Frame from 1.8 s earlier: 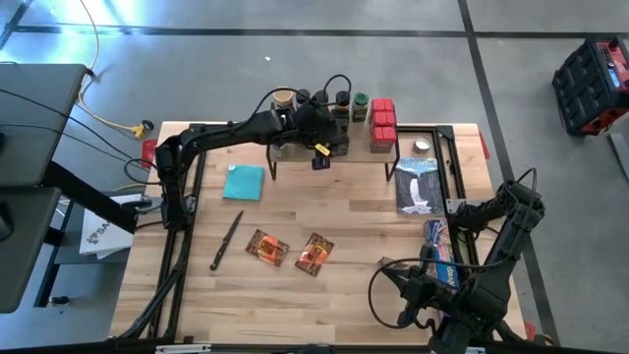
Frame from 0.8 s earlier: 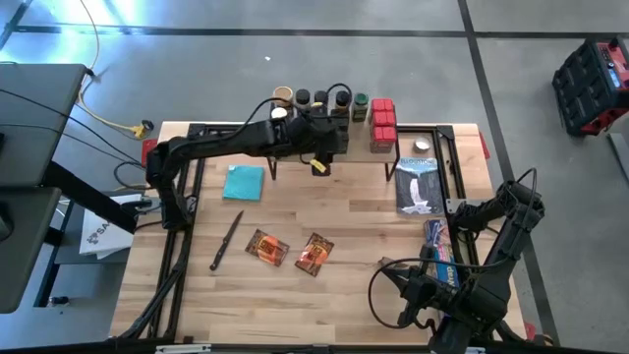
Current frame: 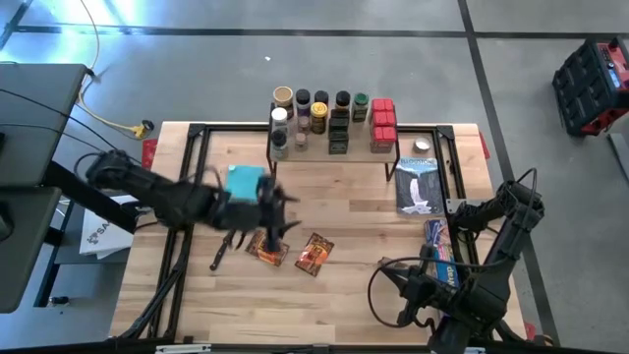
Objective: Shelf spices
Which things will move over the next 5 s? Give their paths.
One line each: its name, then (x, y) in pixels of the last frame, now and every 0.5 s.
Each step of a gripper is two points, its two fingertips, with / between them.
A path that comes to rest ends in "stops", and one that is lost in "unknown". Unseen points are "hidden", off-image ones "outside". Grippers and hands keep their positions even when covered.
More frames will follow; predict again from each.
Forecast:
orange-brown seasoning packet: (395, 272) (395, 272) (395, 272) (395, 272) (395, 272) (390, 268) (374, 259) (359, 249) (349, 191) (353, 155) (356, 141)
robot's left gripper: (302, 195)/(304, 214) (291, 244)/(293, 262) (296, 246)/(300, 264) (296, 245)/(300, 263) (296, 244)/(300, 262) (297, 243)/(300, 261) (297, 245)/(301, 263) stops
robot's right gripper: (382, 268)/(382, 268) (381, 277)/(381, 277) (382, 273)/(379, 270) (408, 269)/(393, 269) (401, 257)/(388, 259) (404, 265)/(391, 267) (397, 265)/(396, 265) (371, 253)/(371, 253) (362, 182)/(362, 182) (365, 143)/(365, 143) (367, 131)/(367, 131)

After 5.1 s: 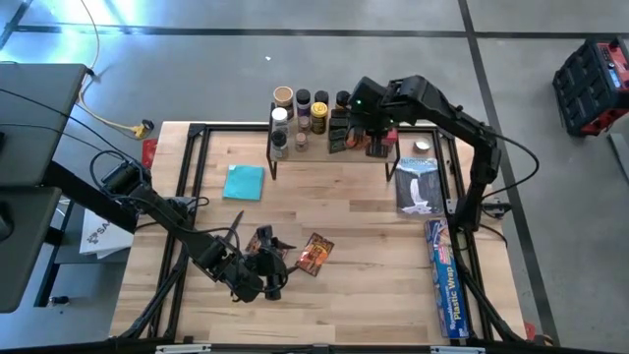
orange-brown seasoning packet: (357, 139) (356, 138) (358, 134) (359, 131) (360, 127) (360, 125) (360, 125) (360, 124) (360, 124) hidden hidden
robot's right gripper: (368, 130)/(368, 130) (365, 131)/(365, 131) (367, 127)/(367, 127) (367, 123)/(367, 123) (363, 113)/(363, 113) (361, 111)/(361, 111) (362, 113)/(362, 113) (361, 114)/(361, 114) (362, 114)/(362, 114) (361, 117)/(362, 111) (365, 125)/(365, 117)

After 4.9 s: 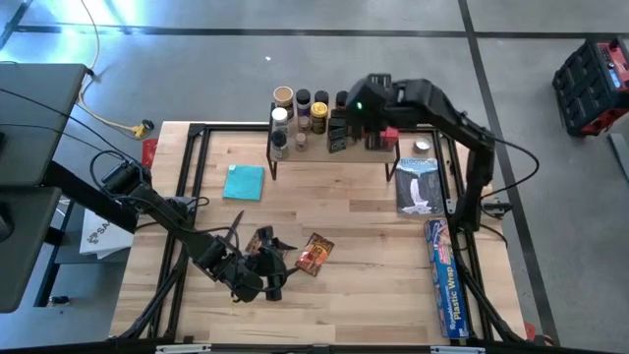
robot's left gripper: (298, 248)/(301, 267) (292, 251)/(295, 270) (294, 249)/(300, 263) (295, 237)/(302, 249) (306, 240)/(312, 251) (307, 238)/(313, 250) (309, 238)/(315, 250) (311, 244)/(316, 256) (311, 228)/(316, 240) (312, 232)/(312, 246) (323, 247)/(319, 261)
robot's right gripper: (365, 116)/(365, 108) (362, 190)/(362, 182) (339, 258)/(340, 251) (323, 256)/(325, 248) (331, 259)/(330, 250) (343, 266)/(341, 256) (344, 265)/(343, 252) (342, 257)/(341, 257) (332, 243)/(332, 243) (329, 255)/(329, 255) (326, 255)/(326, 255)

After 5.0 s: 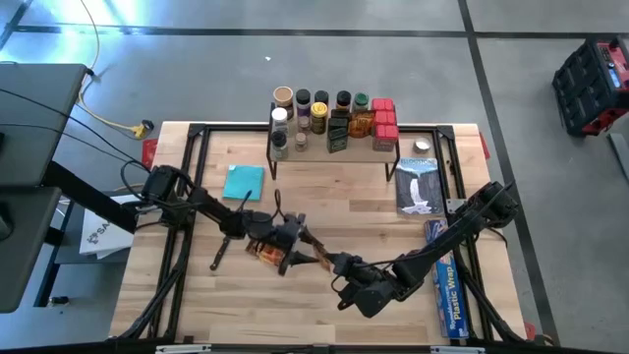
orange-brown seasoning packet: (321, 254) (320, 254) (321, 253) (325, 251) (330, 249) (330, 248) (329, 247) (328, 247) (327, 247) (332, 242) (346, 183)
robot's left gripper: (323, 247)/(319, 261) (322, 253)/(322, 253) (321, 250)/(321, 250) (321, 250)/(321, 250) (320, 249)/(318, 262) (319, 242)/(319, 257) (319, 245)/(319, 255) (319, 250)/(319, 250) (319, 249)/(319, 250) (318, 246)/(317, 256) (306, 239)/(307, 252)
robot's right gripper: (326, 255)/(326, 255) (330, 251)/(330, 251) (328, 253)/(328, 240) (322, 251)/(322, 248) (329, 240)/(329, 240) (329, 236)/(329, 236) (325, 242)/(325, 242) (320, 247)/(320, 240) (322, 250)/(322, 241) (327, 243)/(327, 243) (344, 187)/(344, 187)

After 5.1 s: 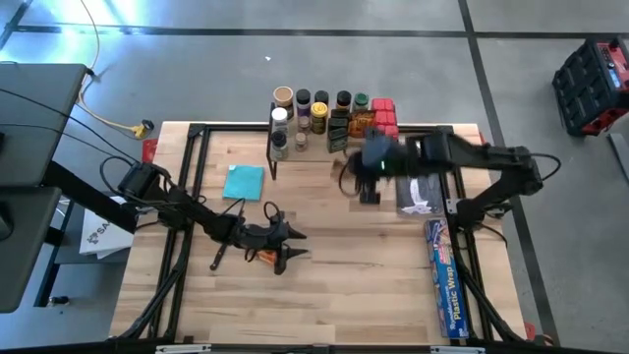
orange-brown seasoning packet: (349, 169) (362, 146) (364, 141) (364, 140) (362, 139) (361, 139) (362, 154) (362, 174) (357, 192) (355, 204) (344, 227)
robot's right gripper: (347, 171)/(347, 171) (360, 143)/(360, 143) (361, 133)/(361, 133) (364, 130)/(365, 124) (363, 130)/(363, 129) (364, 124)/(363, 120) (370, 118)/(370, 112) (363, 136)/(364, 130) (367, 227)/(366, 220) (350, 213)/(352, 208) (336, 249)/(335, 243)

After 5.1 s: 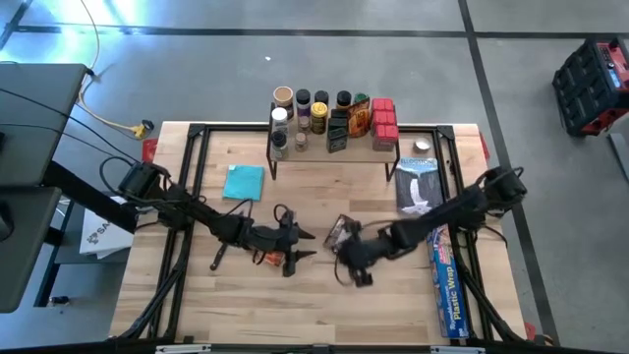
orange-brown seasoning packet: (341, 233) (342, 234) (342, 234) (343, 232) (344, 230) (347, 227) (344, 243) (334, 247) (338, 254) (341, 252) (354, 241)
robot's left gripper: (315, 239)/(316, 252) (325, 235)/(325, 245) (323, 239)/(324, 249) (323, 240)/(324, 250) (323, 243)/(323, 253) (326, 241)/(325, 252) (330, 237)/(330, 251) (333, 243)/(333, 247) (333, 244)/(333, 244) (334, 246)/(334, 246) (329, 243)/(329, 252)
robot's right gripper: (338, 260)/(337, 253) (345, 271)/(342, 265) (342, 259)/(336, 248) (336, 252)/(332, 245) (339, 243)/(339, 242) (342, 236)/(342, 236) (342, 244)/(342, 244) (339, 246)/(339, 246) (336, 246)/(338, 237) (337, 253)/(336, 244) (341, 244)/(341, 244)

